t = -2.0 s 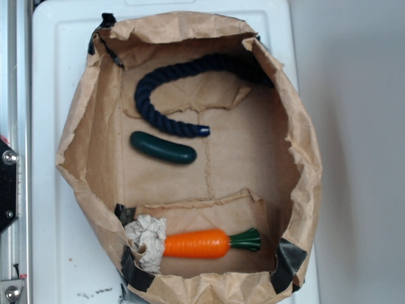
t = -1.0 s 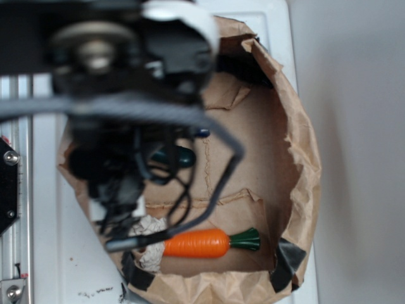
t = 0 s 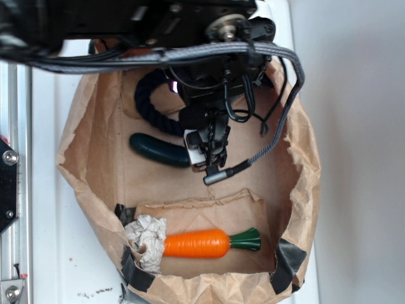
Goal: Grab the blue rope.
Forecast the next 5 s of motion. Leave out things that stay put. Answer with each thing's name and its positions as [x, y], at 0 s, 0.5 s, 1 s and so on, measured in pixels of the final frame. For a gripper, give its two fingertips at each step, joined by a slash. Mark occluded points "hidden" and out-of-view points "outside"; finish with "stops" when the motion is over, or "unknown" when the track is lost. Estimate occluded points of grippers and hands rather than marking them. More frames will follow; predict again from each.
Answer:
crumpled white paper: [146, 241] [146, 241] [146, 241] [147, 242] [148, 242] [150, 243] [151, 243] [153, 243] [159, 243] stops
black robot gripper: [206, 161]/[194, 57] [212, 155]/[192, 56] [218, 149]/[190, 54] [215, 143]/[185, 53] [207, 137]/[178, 52] [198, 130]/[170, 51] [197, 125]/[170, 47] [205, 121]/[177, 40] [200, 114]/[176, 31] [198, 113]/[177, 28] [197, 113]/[177, 25]

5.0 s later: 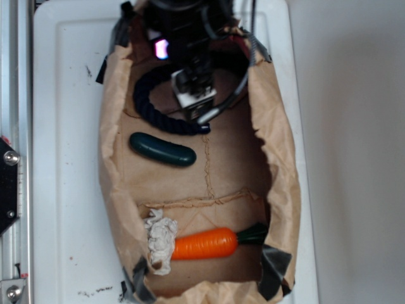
black robot gripper: [197, 113]/[177, 25] [190, 122]/[165, 31] [199, 122]/[177, 31] [203, 122]/[180, 32] [205, 122]/[177, 33] [206, 123]/[176, 37] [215, 115]/[178, 39] [219, 117]/[182, 41] [219, 118]/[186, 42] [221, 118]/[189, 43] [222, 119]/[191, 45]

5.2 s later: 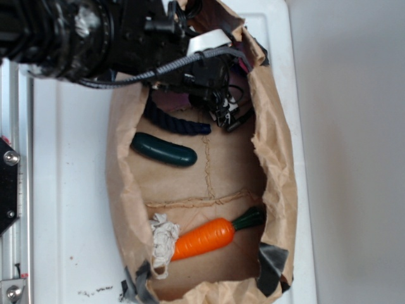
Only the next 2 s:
blue rope: [190, 91] [192, 93] [184, 102] [174, 113] [164, 124]
black robot gripper: [223, 119]/[192, 46] [222, 115]/[198, 54] [212, 116]/[192, 66] [199, 118]/[184, 80] [187, 121]/[177, 93]

